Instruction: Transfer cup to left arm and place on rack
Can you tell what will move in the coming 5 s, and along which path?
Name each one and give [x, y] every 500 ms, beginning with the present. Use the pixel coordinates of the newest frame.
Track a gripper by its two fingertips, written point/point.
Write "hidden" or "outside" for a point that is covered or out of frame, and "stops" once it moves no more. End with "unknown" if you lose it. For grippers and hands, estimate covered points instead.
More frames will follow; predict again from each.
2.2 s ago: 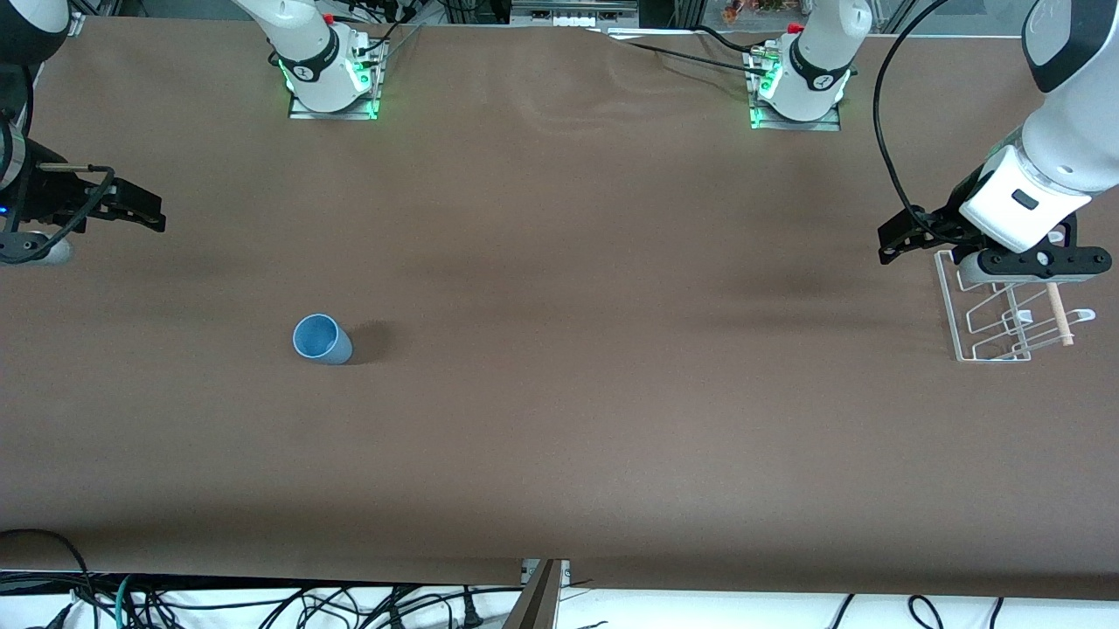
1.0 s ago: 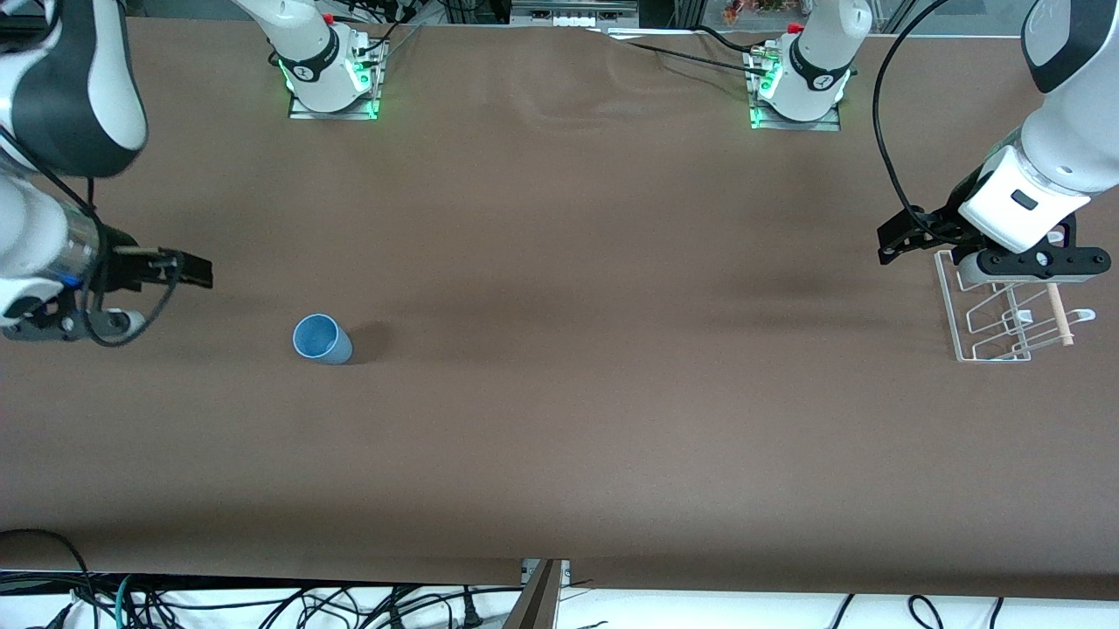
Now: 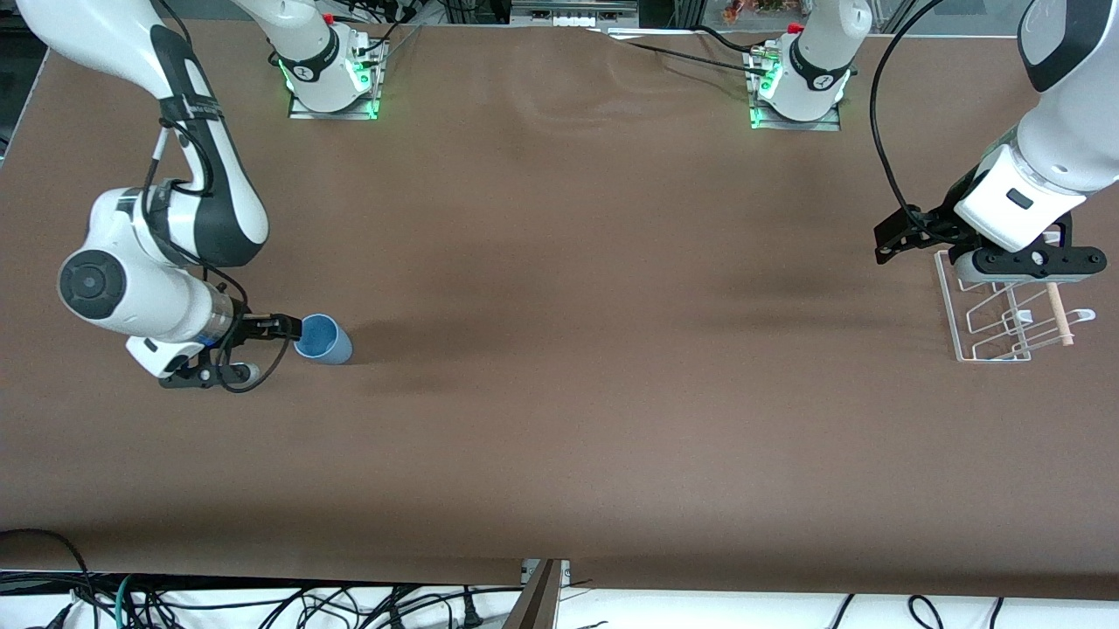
blue cup: [322, 339] [322, 339] [322, 339] [327, 340] [366, 342] [462, 336] [559, 323] [624, 318] [651, 312] [662, 305] [673, 298]
robot's left gripper: [879, 256]/[946, 257] [879, 256]/[946, 257] [879, 256]/[946, 256] [879, 256]/[946, 256] [879, 256]/[946, 256] [876, 256]/[942, 257] [832, 254]/[893, 257] [820, 245]/[874, 268] [800, 235]/[837, 280] [783, 256]/[808, 316] [732, 277]/[743, 341]
robot's right gripper: [244, 339]/[295, 336] [259, 341]/[308, 338] [277, 340]/[311, 337] [300, 338]/[303, 338] [338, 344]/[340, 344] [437, 333]/[439, 333] [532, 319]/[534, 319] [605, 317]/[606, 317] [633, 303]/[635, 303] [646, 290]/[648, 290] [647, 291]/[649, 291]

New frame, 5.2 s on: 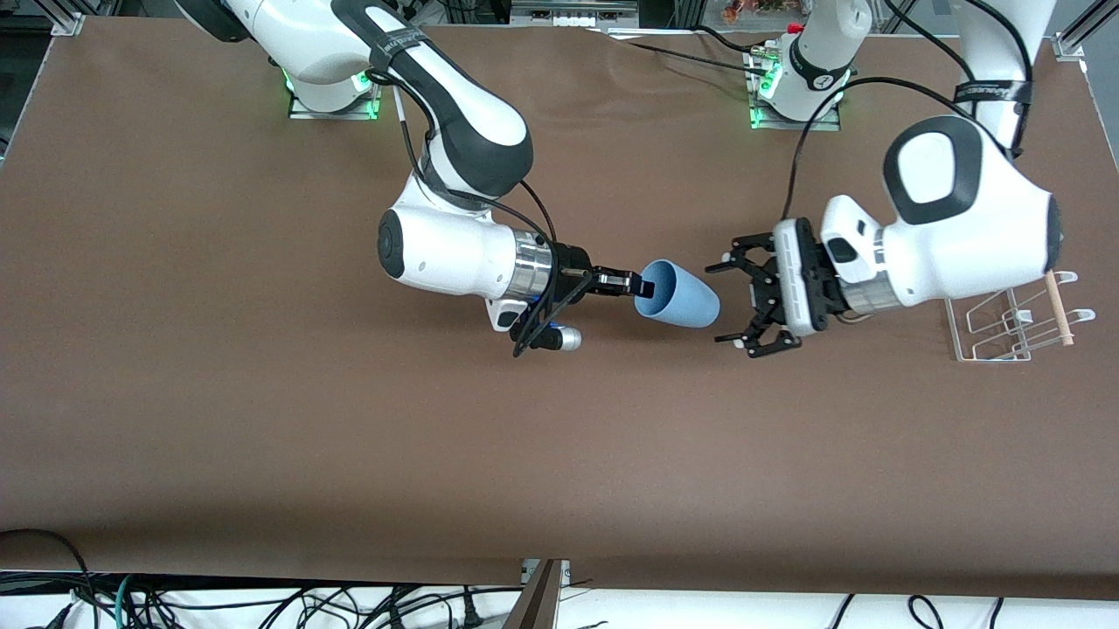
blue cup: [677, 295] [674, 297] [673, 297] [679, 299] [711, 302] hidden hidden hidden [1049, 267] [1046, 267] [1051, 283]
robot's left gripper: [708, 273]/[717, 336] [683, 266]/[689, 327] [680, 279]/[686, 330] [680, 280]/[687, 330] [711, 281]/[717, 330] [805, 286]/[814, 332] [892, 273]/[913, 314] [968, 259]/[997, 297] [1027, 256]/[1057, 295] [1037, 254]/[1066, 289] [1038, 268]/[1066, 300]
robot's right gripper: [648, 290]/[650, 291] [647, 293]/[649, 293] [645, 295]/[647, 295] [642, 295]/[651, 296] [601, 309]/[639, 315] [505, 323]/[547, 327] [394, 331]/[440, 340] [263, 307]/[318, 321] [176, 275]/[238, 294] [95, 245]/[167, 256] [90, 242]/[163, 247]

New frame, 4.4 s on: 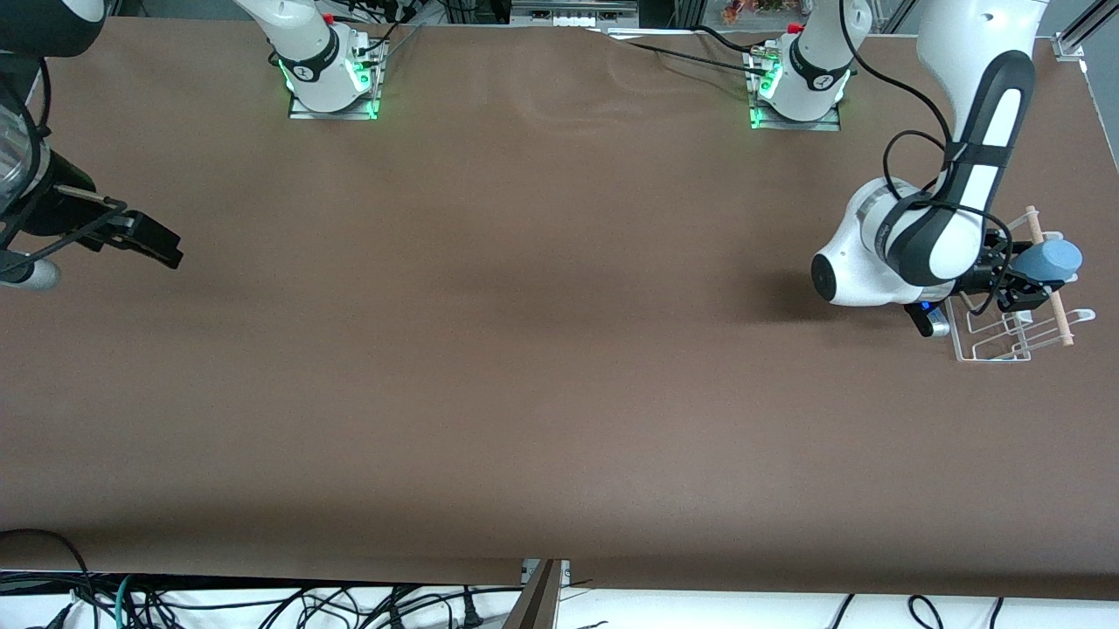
blue cup: [1044, 264] [1054, 279] [1039, 295] [1020, 311] [1005, 325] stops
robot's left gripper: [1030, 249]/[1059, 284] [1041, 264]/[1070, 297] [1028, 273]/[1057, 304] [1026, 275]/[1053, 305] [1021, 273]/[1055, 310] [1024, 271]/[1063, 307] [961, 262]/[1023, 283] [863, 269]/[925, 277] [896, 290]/[960, 285] [909, 277]/[973, 270] [900, 256]/[964, 251]

